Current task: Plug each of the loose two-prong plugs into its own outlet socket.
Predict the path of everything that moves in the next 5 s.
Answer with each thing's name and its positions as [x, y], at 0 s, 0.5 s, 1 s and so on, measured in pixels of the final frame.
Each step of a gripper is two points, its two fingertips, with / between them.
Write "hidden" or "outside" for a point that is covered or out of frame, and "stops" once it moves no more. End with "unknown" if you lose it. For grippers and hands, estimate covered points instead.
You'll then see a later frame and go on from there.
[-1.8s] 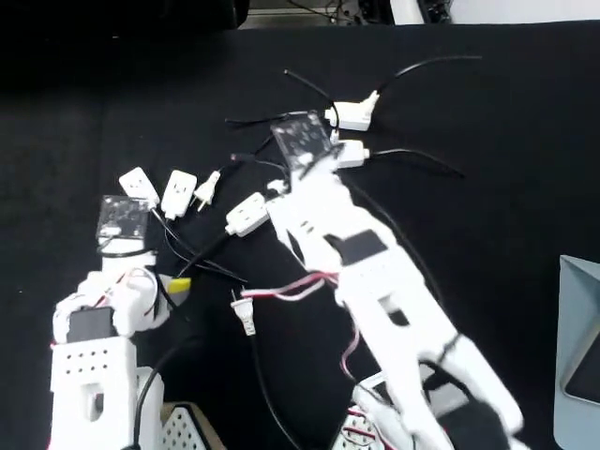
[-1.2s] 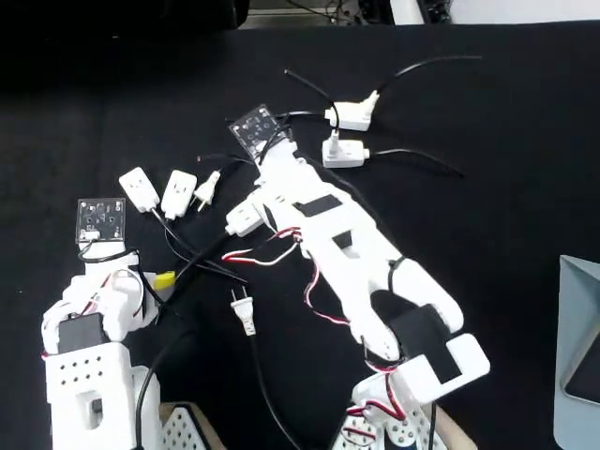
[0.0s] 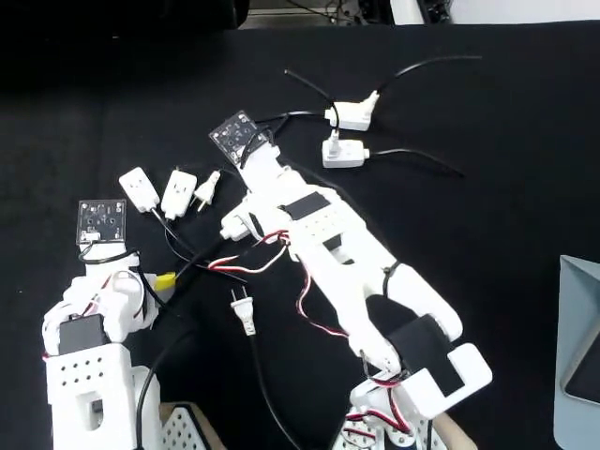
white outlet socket with black cord: [244, 217] [244, 217] [244, 217] [246, 217] hidden hidden hidden [307, 145] stops
left gripper: [139, 292]/[174, 278] [139, 292]/[174, 278] [139, 292]/[174, 278] [139, 292]/[174, 279] [139, 292]/[174, 279] [139, 292]/[174, 280] [128, 291]/[162, 276] [116, 290]/[150, 272] stops
right gripper: [248, 209]/[259, 202] [248, 209]/[259, 202] [249, 209]/[260, 201] [257, 200]/[268, 192] [273, 180]/[287, 171] [289, 160]/[306, 150] [258, 169]/[281, 160] [213, 188]/[241, 181] [199, 191]/[226, 185] [194, 193]/[216, 186] [192, 191]/[208, 185]

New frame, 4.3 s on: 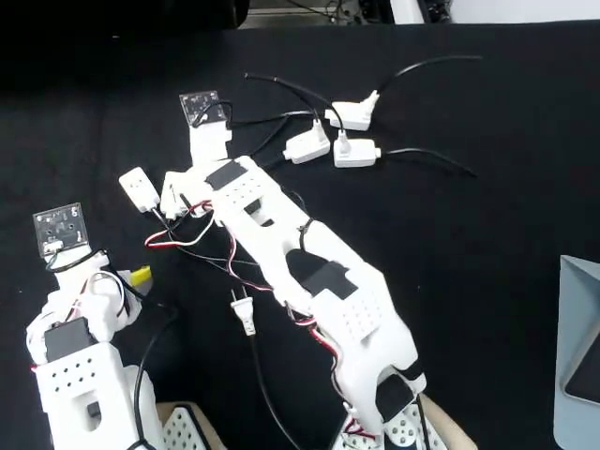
right gripper: [194, 194]/[218, 187] [193, 192]/[211, 185] [191, 190]/[204, 184] [189, 183]/[200, 177] [206, 203]/[217, 196] [224, 223]/[235, 217] [241, 241]/[252, 235] [258, 260]/[269, 254] [260, 256]/[272, 251] [262, 250]/[274, 245] [234, 248]/[245, 241]

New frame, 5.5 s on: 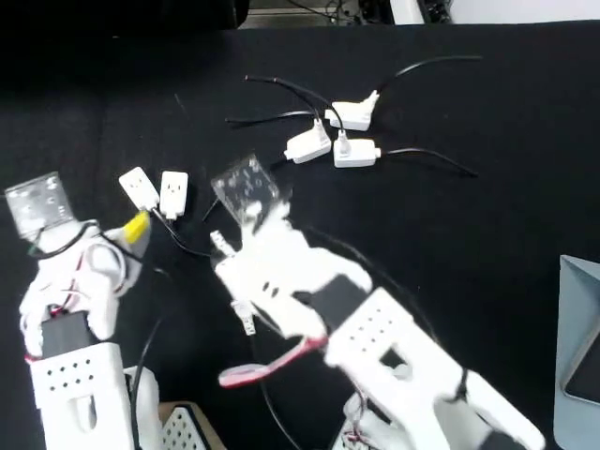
white two-prong plug with black cord: [222, 244] [221, 261] [234, 260] [245, 241] [244, 241] [247, 243] [251, 246] [258, 243] [279, 223] [301, 204] [301, 204]
white outlet socket with black cord: [139, 189] [139, 189] hidden [139, 189] hidden hidden hidden [136, 208] [144, 223] [165, 245] [211, 280]
white outlet socket with black cord: [173, 194] [173, 194] [173, 194] [173, 194] [173, 194] [175, 198] [177, 203] [179, 206] [182, 207] stops
left gripper: [101, 234]/[146, 216] [171, 220]/[222, 212] [177, 223]/[230, 214] [128, 207]/[178, 200] [136, 194]/[179, 192] [132, 194]/[169, 189] [127, 194]/[159, 186] [126, 196]/[154, 187] [138, 207]/[167, 204] [164, 226]/[192, 227] [185, 256]/[211, 250]
right gripper: [218, 253]/[229, 244] [218, 268]/[228, 260] [229, 267]/[240, 259] [243, 247]/[253, 240] [241, 247]/[251, 240] [244, 250]/[255, 242] [248, 252]/[258, 244] [254, 249]/[265, 242] [274, 229]/[285, 222] [296, 209]/[307, 202] [296, 209]/[307, 202]

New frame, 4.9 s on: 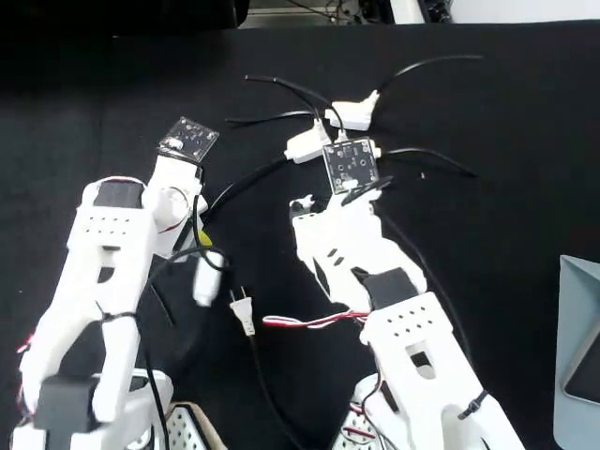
white two-prong plug with black cord: [301, 204] [301, 204] [301, 204] [301, 204] [301, 204] [301, 204] [290, 209] [263, 223] [232, 242] [223, 245] [223, 248]
white outlet socket with black cord: [208, 278] [220, 284] [237, 278] [232, 278] [229, 280] [223, 275] [217, 269] stops
left gripper: [182, 250]/[209, 244] [196, 278]/[218, 276] [218, 277]/[244, 275] [217, 273]/[241, 272] [217, 279]/[245, 284] [208, 274]/[236, 285] [188, 259]/[217, 266] [160, 247]/[196, 240] [138, 262]/[176, 250] [134, 265]/[172, 252] [134, 265]/[172, 252]
right gripper: [296, 209]/[307, 202] [296, 209]/[307, 202] [296, 209]/[307, 202] [296, 209]/[307, 202] [296, 209]/[307, 202] [296, 209]/[307, 202] [286, 214]/[297, 207] [258, 229]/[269, 221] [227, 248]/[238, 240] [219, 251]/[229, 243] [219, 256]/[230, 247]

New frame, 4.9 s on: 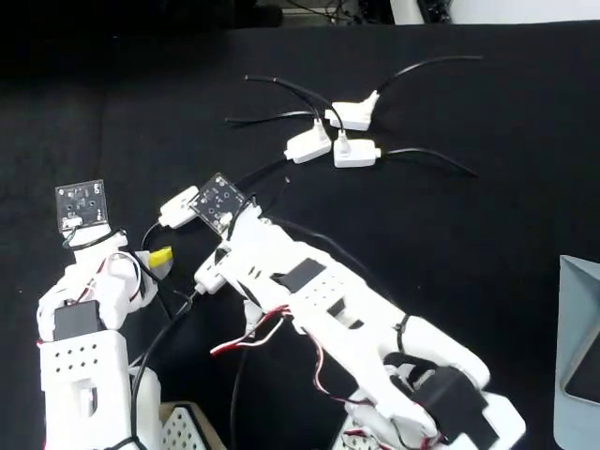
white two-prong plug with black cord: [223, 248] hidden hidden hidden hidden [339, 161] stops
white outlet socket with black cord: [217, 270] [217, 269] hidden hidden hidden [326, 175] stops
left gripper: [134, 265]/[172, 252] [134, 265]/[172, 252] [130, 267]/[168, 253] [126, 269]/[164, 254] [122, 271]/[159, 255] [115, 273]/[152, 256] [110, 275]/[146, 256] stops
right gripper: [219, 255]/[230, 247] [219, 258]/[230, 249] [255, 230]/[271, 220] [291, 202]/[312, 190] [308, 208]/[331, 192] [272, 312]/[285, 288] [257, 341]/[262, 311] [253, 339]/[256, 306] [252, 331]/[255, 307] [252, 323]/[257, 308] [256, 310]/[264, 298]

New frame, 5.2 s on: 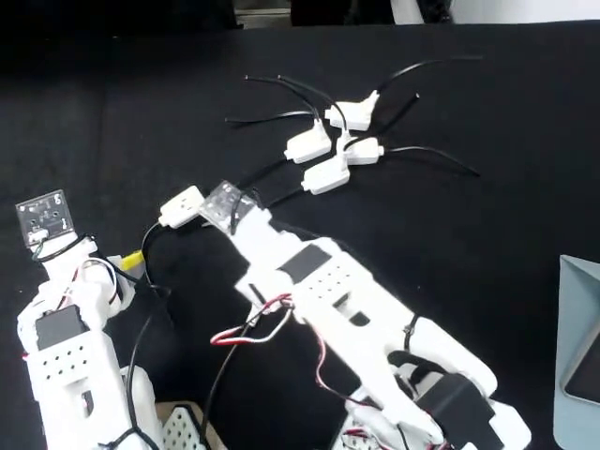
white two-prong plug with black cord: [262, 306] hidden [273, 310] [273, 310] hidden [254, 323] [280, 291] [299, 275] [310, 267] [306, 271] [308, 272]
right gripper: [258, 302]/[268, 292] [246, 308]/[260, 293] [295, 277]/[316, 260] [279, 315]/[293, 293] [270, 332]/[280, 307] [260, 330]/[266, 314] [283, 297]/[292, 285] [300, 281]/[310, 270] [308, 274]/[319, 264] [301, 280]/[311, 269] [304, 279]/[314, 268]

